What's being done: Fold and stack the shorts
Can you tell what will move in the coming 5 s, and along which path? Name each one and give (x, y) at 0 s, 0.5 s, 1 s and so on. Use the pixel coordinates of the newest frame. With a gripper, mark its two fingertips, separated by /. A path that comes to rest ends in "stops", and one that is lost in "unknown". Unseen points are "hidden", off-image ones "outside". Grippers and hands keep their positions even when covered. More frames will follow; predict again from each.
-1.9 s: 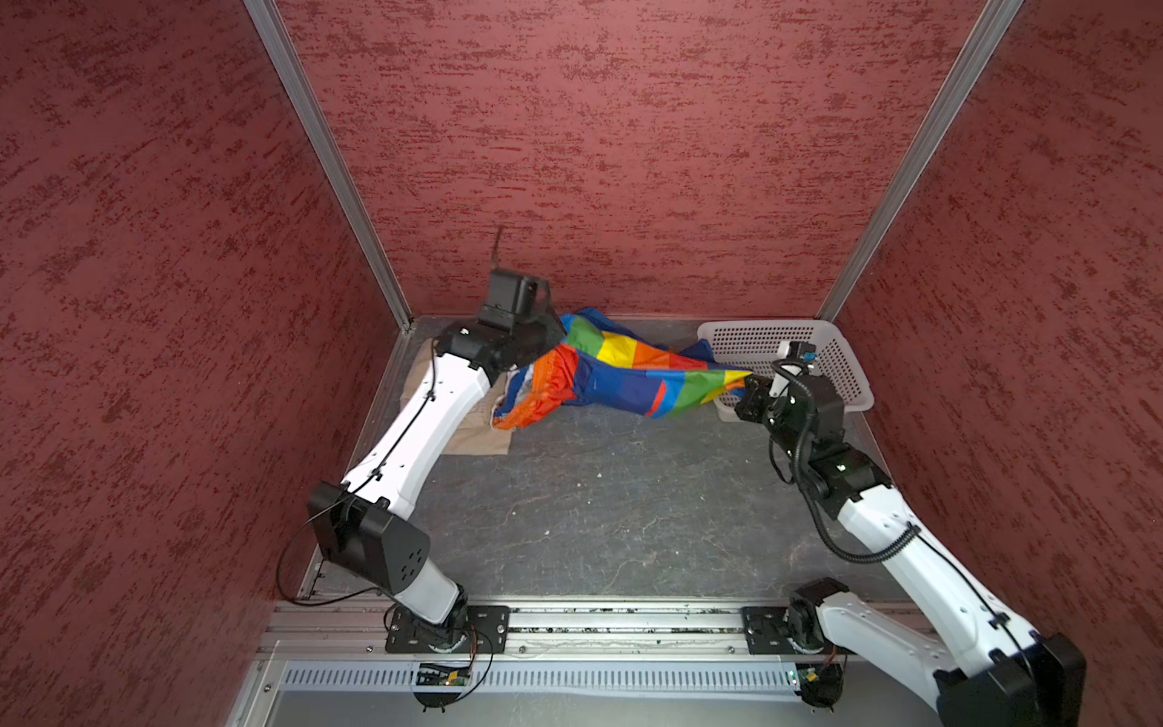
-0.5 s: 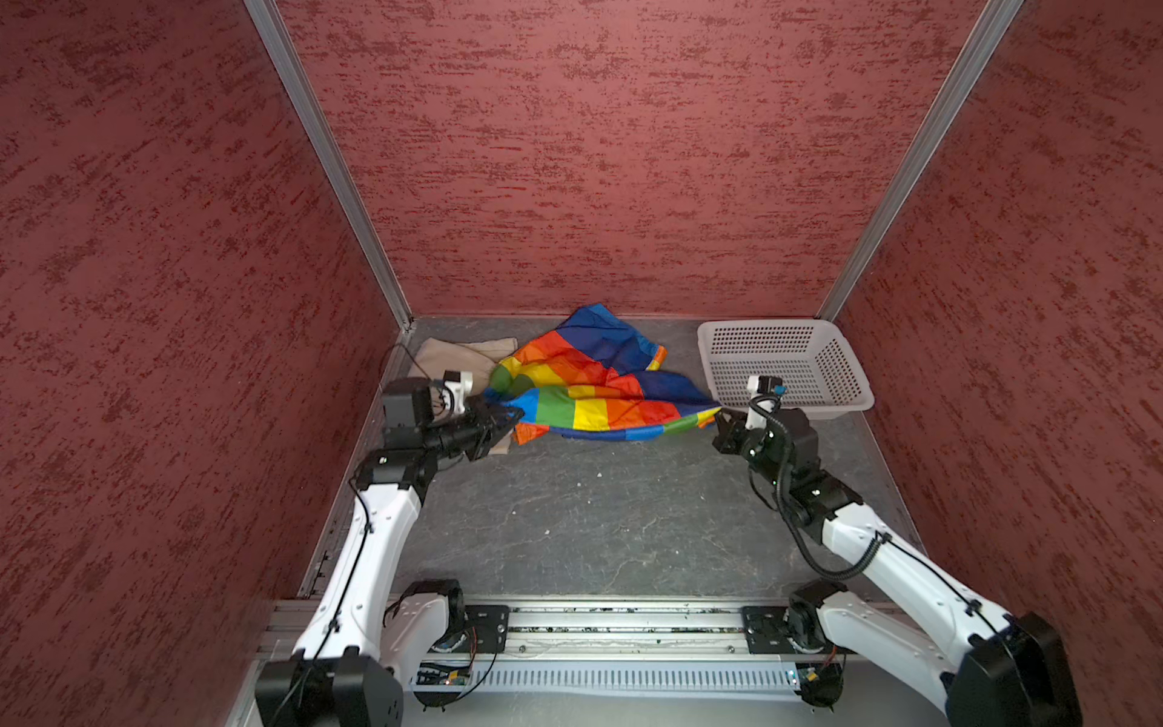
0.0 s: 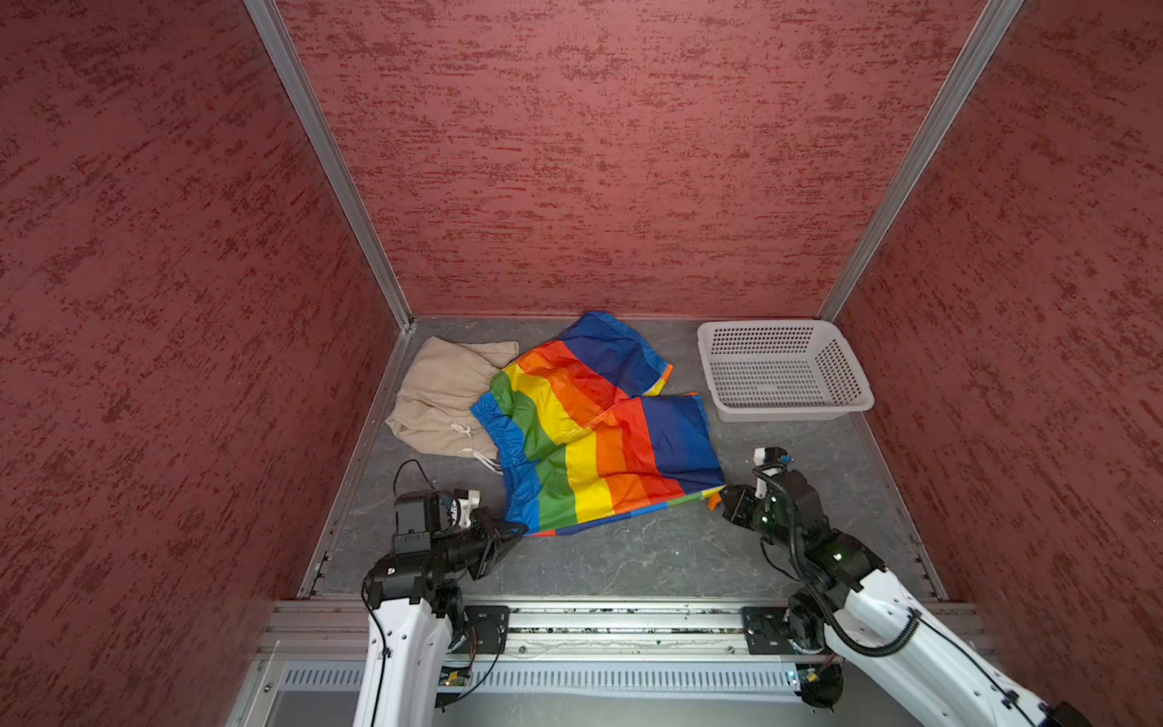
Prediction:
rainbow striped shorts: (592, 429) (600, 445) (600, 445) (600, 445) (600, 445) (600, 445) (602, 445) (602, 447) (592, 455) stops
robot's left gripper: (525, 530)/(526, 529) (509, 554)/(518, 529) (512, 533)/(513, 530) (534, 513)/(535, 512) (508, 527)/(509, 526) (516, 504)/(517, 502) (541, 528)/(542, 527) (534, 524)/(535, 523) (511, 529)/(512, 528) stops
robot's right gripper: (721, 489)/(722, 490) (742, 462)/(767, 475) (732, 490)/(742, 495) (734, 493)/(750, 502) (721, 497)/(742, 516) (724, 498)/(734, 511) (736, 483)/(739, 485) (733, 484)/(756, 495) (706, 511)/(706, 511) (688, 542)/(688, 542) (716, 527)/(716, 527)

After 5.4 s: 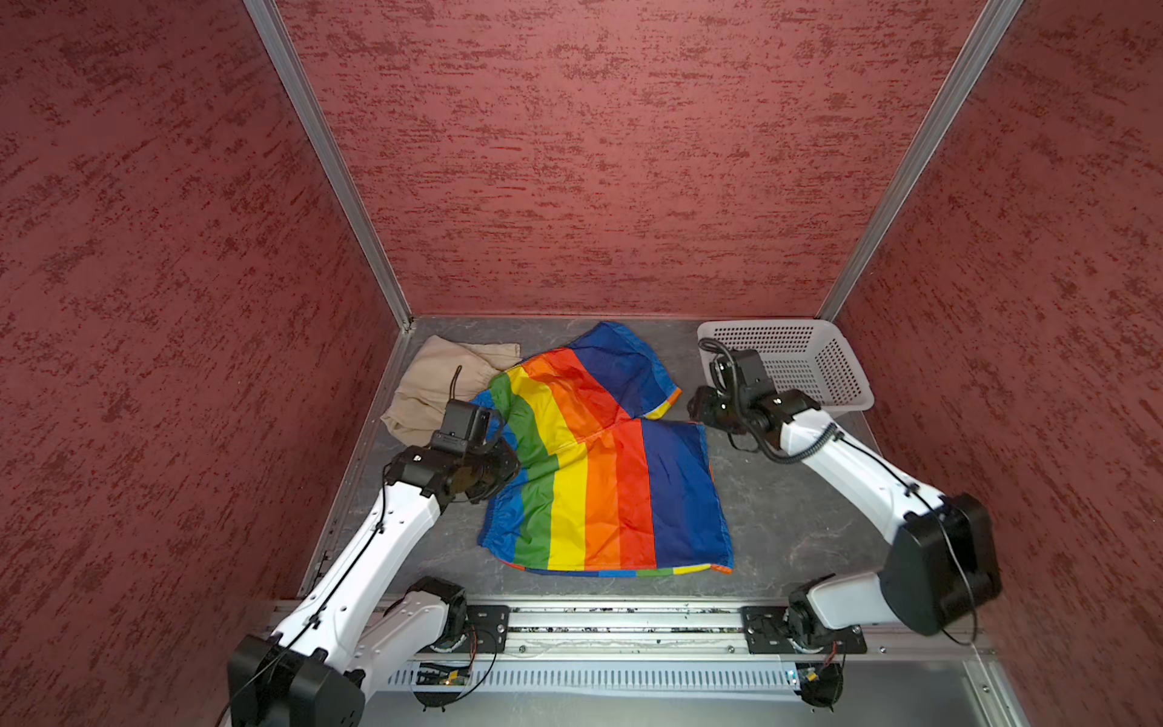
rainbow striped shorts: (596, 462) (596, 462) (596, 462) (600, 465) (611, 469) (611, 469) (611, 469) (612, 469) (625, 471) stops
white plastic basket: (783, 367) (783, 367) (783, 367) (786, 368) (800, 371) stops
robot's left gripper: (513, 473)/(519, 467) (534, 453)/(541, 447) (536, 458)/(542, 453) (530, 463)/(535, 459) (536, 459)/(541, 454) (555, 413)/(564, 406) (543, 416)/(551, 410) (543, 423)/(551, 417) (542, 431)/(549, 425) (545, 402)/(554, 395) (506, 489)/(520, 479)
robot's right gripper: (687, 406)/(709, 413) (648, 361)/(672, 363) (654, 374)/(676, 374) (682, 395)/(682, 395) (698, 399)/(708, 399) (666, 342)/(687, 344) (634, 336)/(645, 337) (633, 338)/(645, 342) (668, 334)/(679, 341) (637, 340)/(655, 344) (668, 455)/(696, 450)

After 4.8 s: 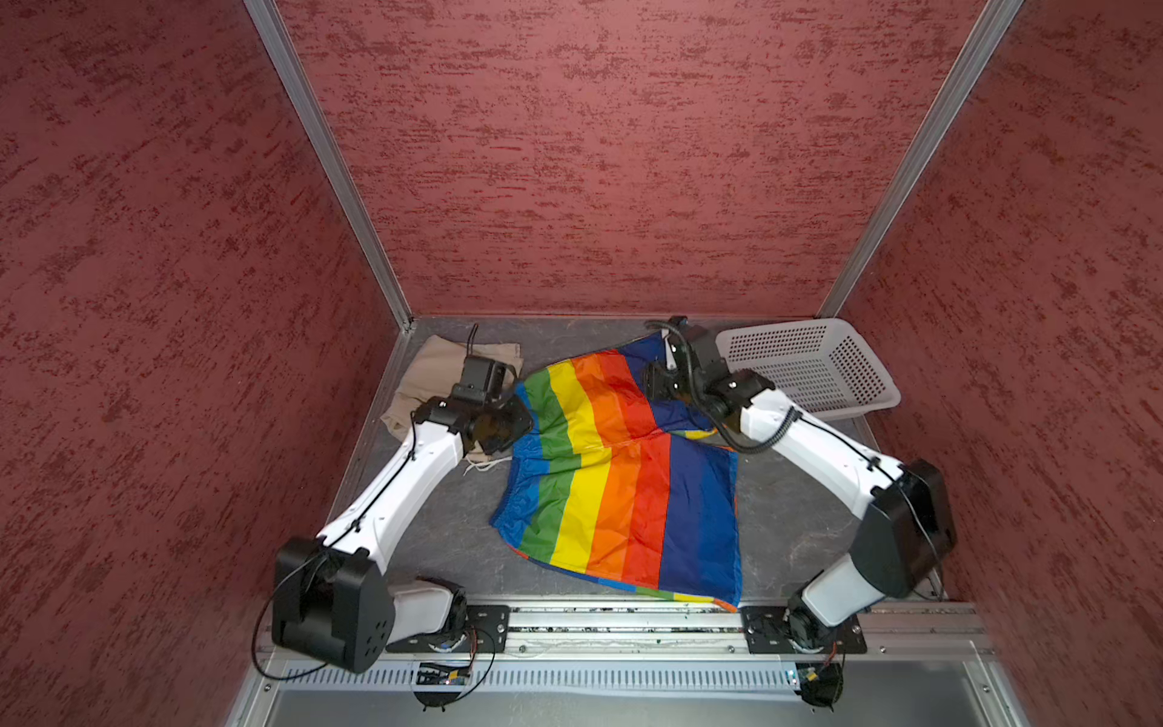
rainbow striped shorts: (623, 469) (623, 469) (623, 469) (623, 469) (623, 468) (623, 465) (618, 451) (613, 437) (620, 431) (626, 425) (618, 419)
robot's left gripper: (520, 432)/(533, 422) (499, 523)/(515, 512) (499, 554)/(517, 542) (511, 547)/(512, 546) (511, 546)/(513, 546) (515, 544)/(515, 543) (511, 540)/(512, 539) (514, 497)/(515, 496) (521, 457)/(522, 456) (513, 429)/(514, 429) (509, 411)/(510, 410)
robot's right gripper: (643, 375)/(670, 374) (692, 523)/(718, 517) (703, 588)/(729, 572) (718, 616)/(743, 595) (707, 630)/(729, 609) (723, 610)/(724, 610) (722, 567)/(722, 567) (747, 528)/(747, 528) (759, 422)/(759, 422) (718, 371)/(718, 371) (687, 338)/(687, 338)

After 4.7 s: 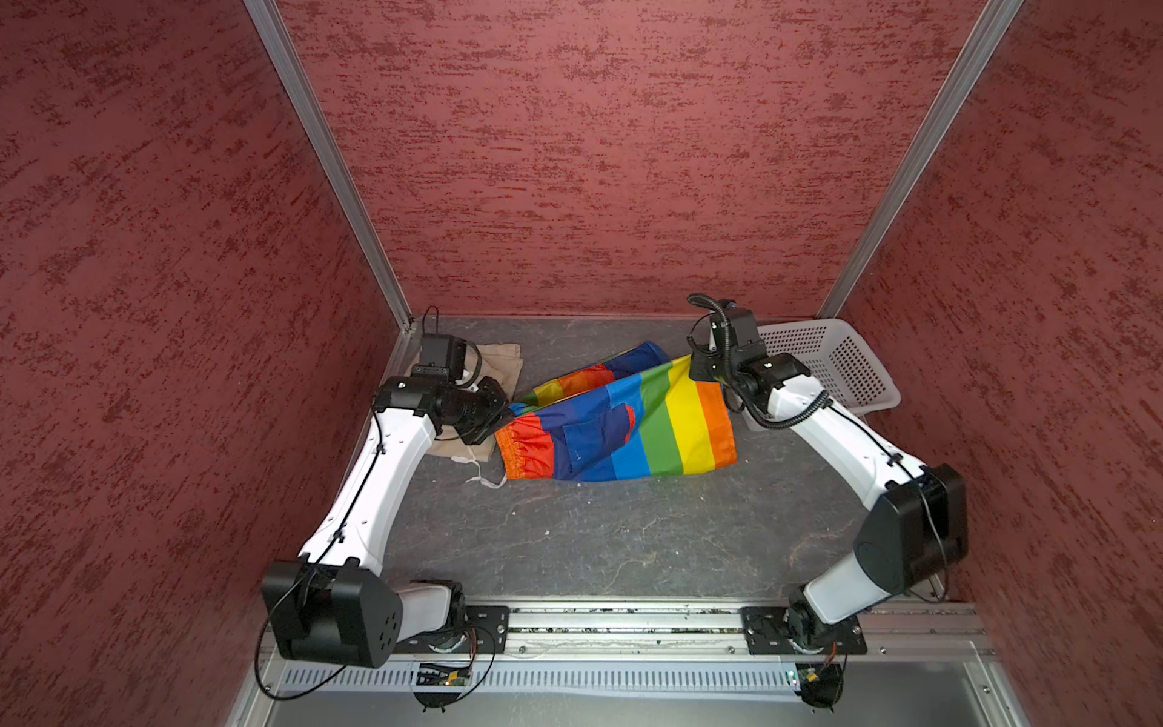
rainbow striped shorts: (623, 422) (614, 418) (609, 420) (598, 420) (598, 420) (598, 420) (620, 434) (631, 440) stops
robot's left gripper: (511, 416)/(512, 415) (506, 411)/(506, 410) (493, 433)/(499, 427) (477, 424)/(496, 404) (498, 417)/(528, 389) (490, 459)/(518, 426) (524, 473)/(535, 462) (534, 465)/(541, 459) (537, 462)/(538, 461) (543, 467)/(544, 466) (542, 473)/(544, 471)
robot's right gripper: (706, 356)/(706, 356) (675, 340)/(675, 340) (661, 346)/(667, 346) (674, 333)/(688, 334) (611, 352)/(634, 348) (640, 430)/(666, 431) (676, 455)/(700, 463) (667, 422)/(684, 426) (605, 450)/(605, 450) (624, 440)/(625, 440) (636, 420)/(645, 422)

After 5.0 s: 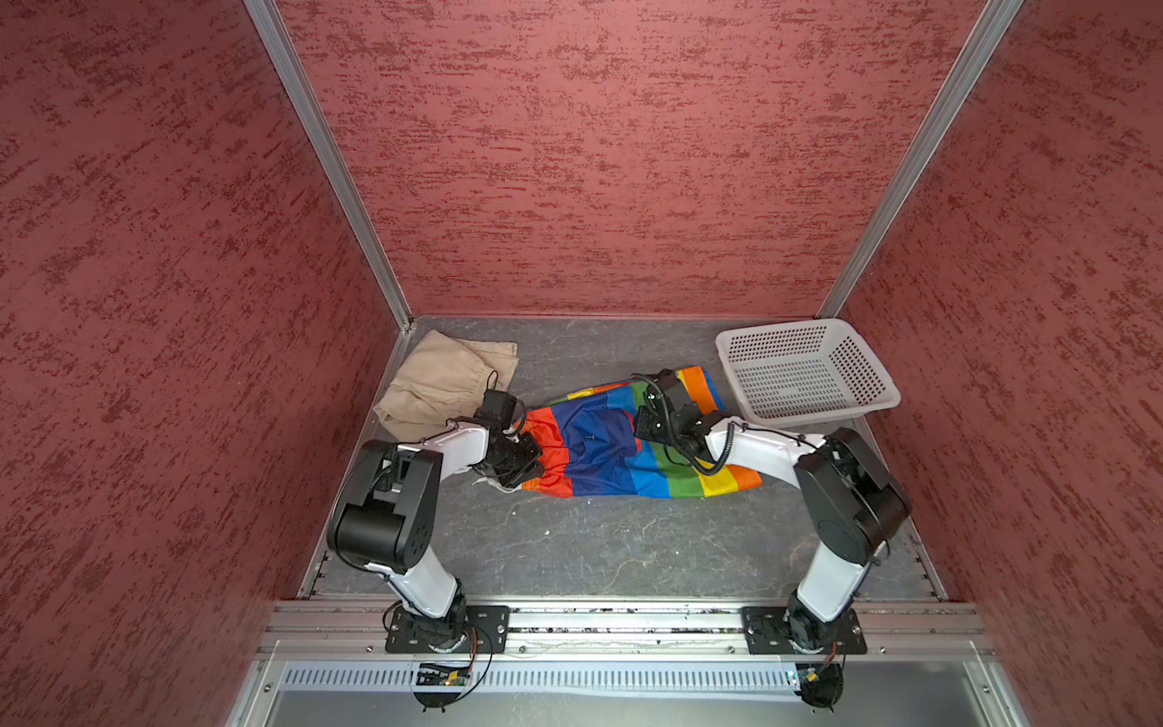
rainbow striped shorts: (636, 438) (629, 454) (625, 449) (623, 445) (622, 444) (622, 443) (623, 445) (635, 453) (645, 460) stops
robot's left gripper: (542, 473)/(544, 470) (539, 419)/(548, 411) (541, 423)/(547, 417) (550, 422)/(563, 407) (488, 442)/(515, 406) (451, 496)/(470, 452) (455, 501)/(472, 458) (472, 503)/(490, 461) (514, 495)/(532, 456) (534, 486)/(548, 451) (545, 472)/(552, 446)
robot's right gripper: (636, 420)/(645, 422) (645, 383)/(656, 387) (671, 386)/(681, 391) (669, 382)/(685, 389) (566, 417)/(607, 398) (501, 467)/(532, 433) (510, 477)/(531, 453) (532, 465)/(534, 464) (540, 470)/(541, 469) (543, 470)/(544, 469) (540, 480)/(541, 478)

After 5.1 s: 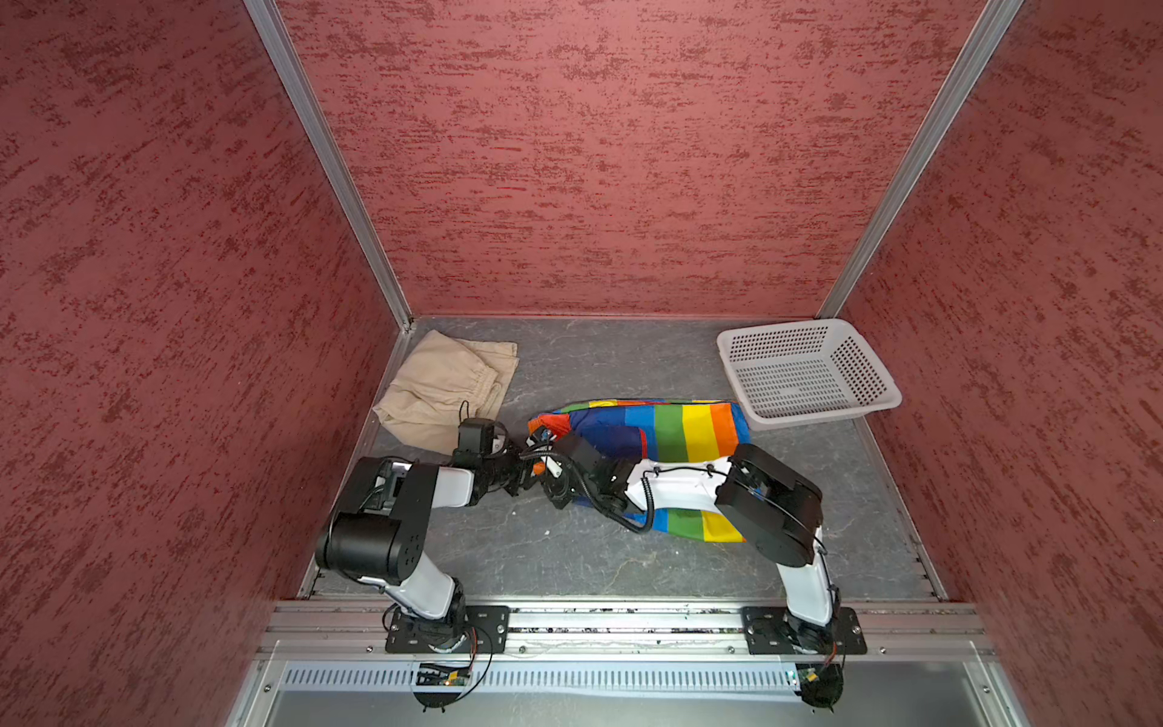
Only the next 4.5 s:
rainbow striped shorts: (647, 463) (627, 469) (606, 474) (596, 477) stops
robot's left gripper: (547, 469)/(552, 454) (536, 472)/(537, 468) (492, 496)/(494, 491) stops
robot's right gripper: (538, 480)/(543, 475) (549, 476)/(577, 453) (647, 431)/(677, 431) (655, 422)/(680, 424) (640, 405)/(666, 405) (556, 468)/(556, 468) (551, 476)/(551, 476) (538, 446)/(538, 446) (525, 489)/(525, 489) (567, 450)/(567, 450)

